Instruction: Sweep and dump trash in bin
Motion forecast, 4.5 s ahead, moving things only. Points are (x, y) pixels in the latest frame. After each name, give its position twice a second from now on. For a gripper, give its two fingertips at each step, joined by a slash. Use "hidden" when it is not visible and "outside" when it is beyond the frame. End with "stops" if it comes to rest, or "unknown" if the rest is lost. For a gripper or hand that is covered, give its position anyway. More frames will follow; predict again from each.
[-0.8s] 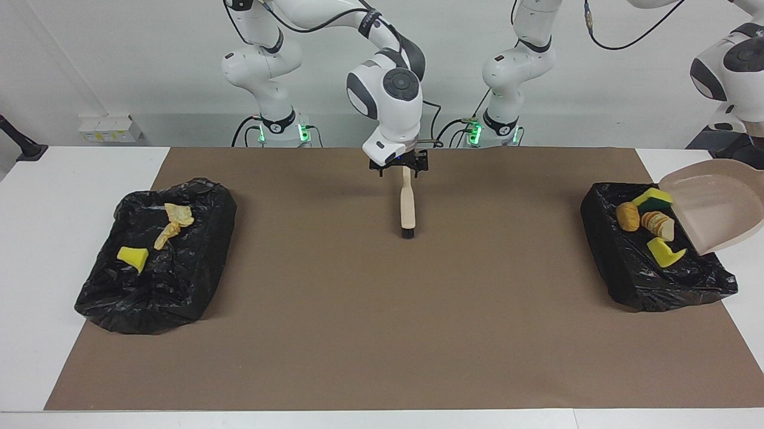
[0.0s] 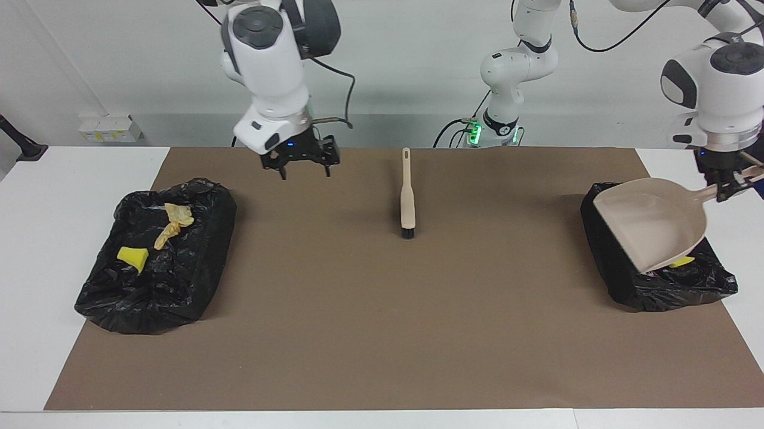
beige dustpan: (655, 220) (551, 269) (487, 300) (450, 305) (420, 307) (411, 305) stops
robot's left gripper: (709, 192)/(718, 200) (587, 228)/(597, 235) (499, 250)/(511, 254) (449, 252)/(461, 254) (411, 261)/(423, 261) (405, 259)/(416, 259) (406, 261)/(437, 260) (462, 232)/(500, 232) (539, 182)/(581, 186) (579, 137)/(624, 143)
robot's right gripper: (284, 177)/(325, 174) (228, 171)/(271, 172) (191, 170)/(235, 173) (155, 157)/(200, 161) (159, 158)/(204, 161) (166, 153)/(210, 155) stops

